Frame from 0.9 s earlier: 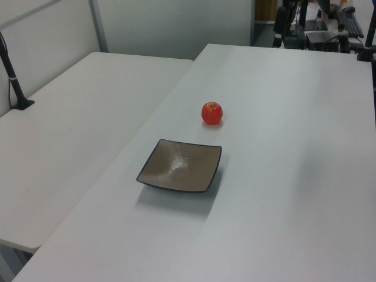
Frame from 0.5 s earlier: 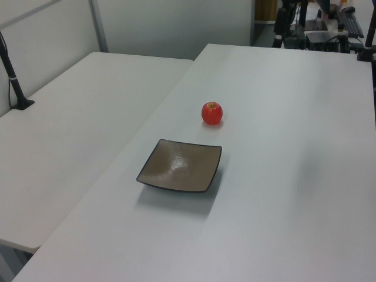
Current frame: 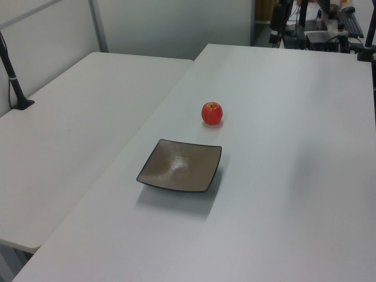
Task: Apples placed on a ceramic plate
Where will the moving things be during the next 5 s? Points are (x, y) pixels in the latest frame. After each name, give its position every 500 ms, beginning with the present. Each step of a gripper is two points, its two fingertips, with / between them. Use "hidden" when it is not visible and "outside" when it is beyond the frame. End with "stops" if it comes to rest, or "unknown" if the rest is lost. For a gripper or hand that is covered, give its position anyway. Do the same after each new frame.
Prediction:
red apple: (212, 113) (212, 113) (212, 113) (212, 113) (212, 113) (212, 113) (212, 113) (210, 95) (212, 60) (213, 81) (195, 129)
gripper: (281, 34)/(274, 43) (253, 40)/(248, 49) (233, 73)/(227, 84) (220, 90)/(215, 102) (215, 101)/(210, 113) (215, 106)/(211, 120) (215, 111)/(212, 122) (212, 99)/(208, 110) (215, 57)/(211, 67) (217, 76)/(212, 86) (197, 128)/(192, 140)

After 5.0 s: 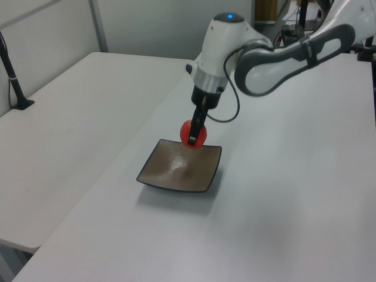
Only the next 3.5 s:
red apple: (193, 134) (183, 160) (177, 163) stops
gripper: (196, 131)/(191, 144) (185, 157)/(181, 171) (183, 157)/(178, 174) (178, 133)/(172, 150) (223, 65)/(217, 79) (288, 27)/(278, 35) (306, 33)/(295, 42) (289, 38)/(284, 48)

